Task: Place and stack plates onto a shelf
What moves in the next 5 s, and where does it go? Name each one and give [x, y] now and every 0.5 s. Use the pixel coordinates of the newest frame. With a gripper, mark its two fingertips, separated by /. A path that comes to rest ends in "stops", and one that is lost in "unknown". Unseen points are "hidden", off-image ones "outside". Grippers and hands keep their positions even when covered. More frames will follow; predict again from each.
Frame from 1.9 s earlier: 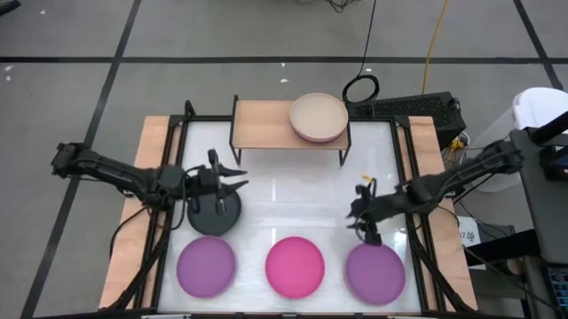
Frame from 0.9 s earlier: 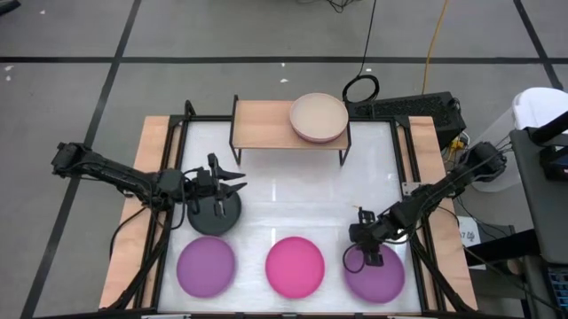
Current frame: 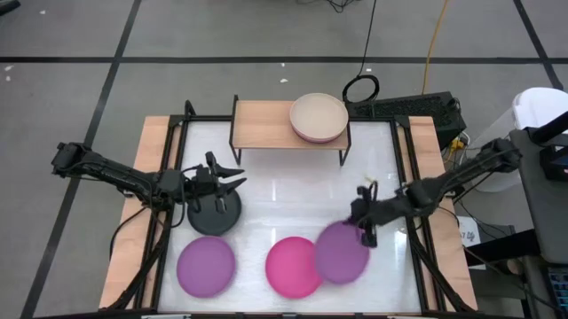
purple plate: [342, 253] [303, 181] [283, 117] [275, 116] [267, 114] [261, 114] [261, 117] stops
robot's left gripper: [245, 171]/[246, 178] [243, 166]/[245, 174] [236, 154]/[240, 160] [220, 148]/[225, 154] [220, 148]/[225, 155] [221, 148]/[226, 155] [221, 149]/[226, 155] [232, 167]/[235, 174] [246, 201]/[247, 208] [239, 210]/[241, 216] [235, 211]/[238, 217]
robot's right gripper: [344, 222]/[344, 222] [324, 149]/[324, 149] [310, 103]/[310, 103] [290, 94]/[290, 94] [286, 99]/[286, 99] [285, 100]/[286, 99] [282, 97]/[284, 94] [298, 126]/[298, 121] [319, 161]/[318, 156] stops

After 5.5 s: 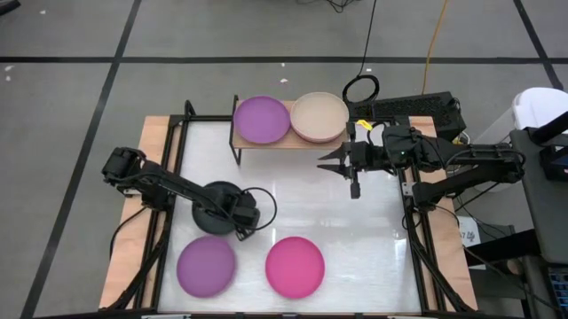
dark gray plate: [218, 208] [221, 209] [221, 207] [232, 203] [251, 170] [258, 119] [264, 119] stops
robot's left gripper: [240, 212]/[243, 218] [246, 218]/[249, 224] [242, 219]/[245, 225] [240, 218]/[240, 219] [249, 199]/[249, 200] [260, 141]/[260, 142] [261, 136]/[261, 138] [256, 119]/[258, 131] [239, 128]/[243, 137] [250, 170]/[253, 179] [246, 175]/[248, 184]
robot's right gripper: [318, 165]/[318, 160] [315, 167]/[315, 162] [314, 167]/[314, 162] [314, 167]/[314, 162] [316, 165]/[316, 160] [317, 164]/[317, 159] [317, 165]/[317, 159] [317, 165]/[317, 160] [326, 198]/[325, 194] [319, 231]/[318, 226] [312, 243]/[310, 231]

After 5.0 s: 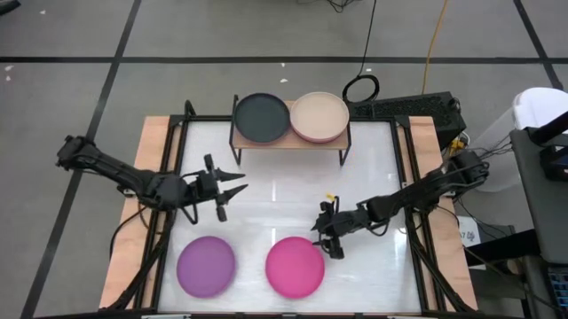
pink plate: [295, 267] [295, 266] [303, 267] [308, 259] [296, 220] [287, 159] [278, 135] [269, 110] [265, 110] [263, 116] [263, 116]
robot's left gripper: [246, 175]/[248, 184] [231, 172]/[234, 181] [230, 172]/[234, 180] [230, 172]/[234, 180] [232, 175]/[236, 183] [233, 170]/[237, 178] [232, 161]/[236, 168] [231, 150]/[236, 157] [230, 147]/[235, 154] [238, 161]/[242, 168] [256, 179]/[258, 187]
robot's right gripper: [312, 243]/[310, 231] [309, 246]/[308, 234] [308, 244]/[307, 238] [304, 232]/[304, 232] [296, 192]/[296, 192] [302, 133]/[302, 133] [286, 90]/[286, 90] [285, 80]/[285, 80] [283, 85]/[284, 83] [286, 92]/[287, 85] [316, 129]/[317, 120]

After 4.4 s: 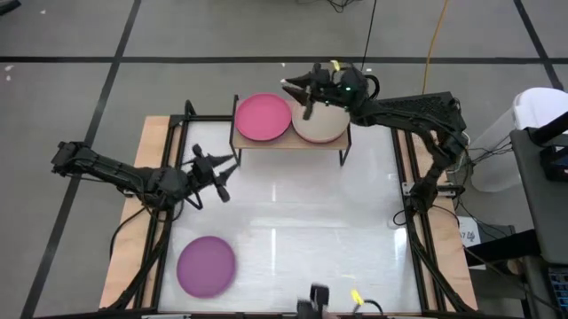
purple plate: [206, 267] [206, 267] [206, 267] [206, 267] [206, 267] [206, 267] [206, 267] [206, 267] [205, 268] [222, 264] [249, 247]
robot's left gripper: [235, 155]/[240, 163] [253, 174]/[256, 182] [258, 199]/[258, 207] [252, 214]/[251, 222] [253, 218]/[250, 226] [241, 226]/[238, 233] [240, 233]/[237, 241] [235, 242]/[232, 250] [228, 242]/[225, 249] [226, 245]/[225, 245] [255, 222]/[255, 222]
robot's right gripper: [284, 86]/[286, 80] [308, 126]/[309, 117] [336, 137]/[338, 130] [339, 143]/[342, 137] [339, 144]/[341, 137] [338, 145]/[340, 138] [337, 146]/[339, 139] stops

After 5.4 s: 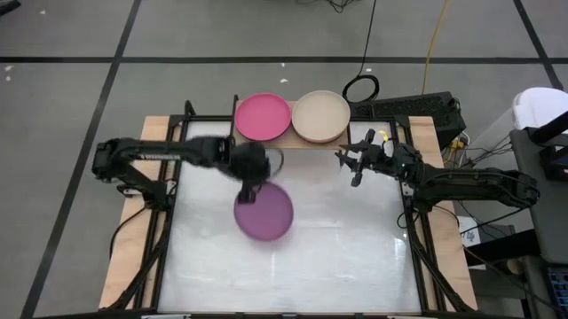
purple plate: [264, 211] [265, 157] [267, 123] [265, 104] [263, 108] [262, 113] stops
robot's left gripper: [265, 183]/[265, 183] [261, 129]/[261, 130] [255, 100]/[255, 100] [248, 84]/[248, 84] [248, 89]/[249, 90] [248, 83]/[251, 86] [232, 65]/[236, 69] [212, 75]/[215, 81] [211, 101]/[214, 107] [216, 121]/[218, 127] [216, 132]/[218, 138]
robot's right gripper: [335, 152]/[338, 145] [337, 148]/[339, 141] [337, 148]/[340, 141] [337, 148]/[340, 141] [336, 149]/[339, 142] [336, 149]/[339, 143] [338, 150]/[340, 144] [351, 144]/[354, 138] [365, 143]/[368, 136] [370, 147]/[373, 140] [371, 152]/[374, 146]

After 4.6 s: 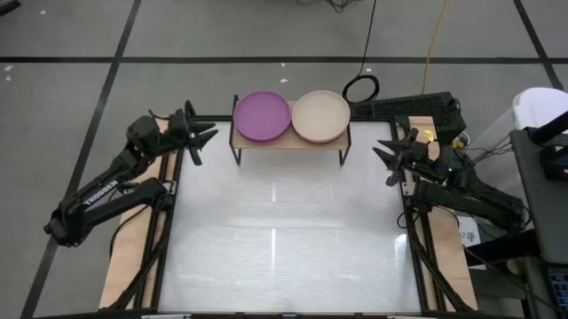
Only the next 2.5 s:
robot's left gripper: [216, 124]/[218, 130] [218, 136]/[220, 141] [222, 148]/[223, 153] [224, 159]/[224, 159] stops
robot's right gripper: [373, 147]/[376, 141] [367, 154]/[370, 148] [365, 156]/[367, 151] [366, 157]/[366, 157] [360, 160]/[360, 160] [359, 161]/[359, 161]

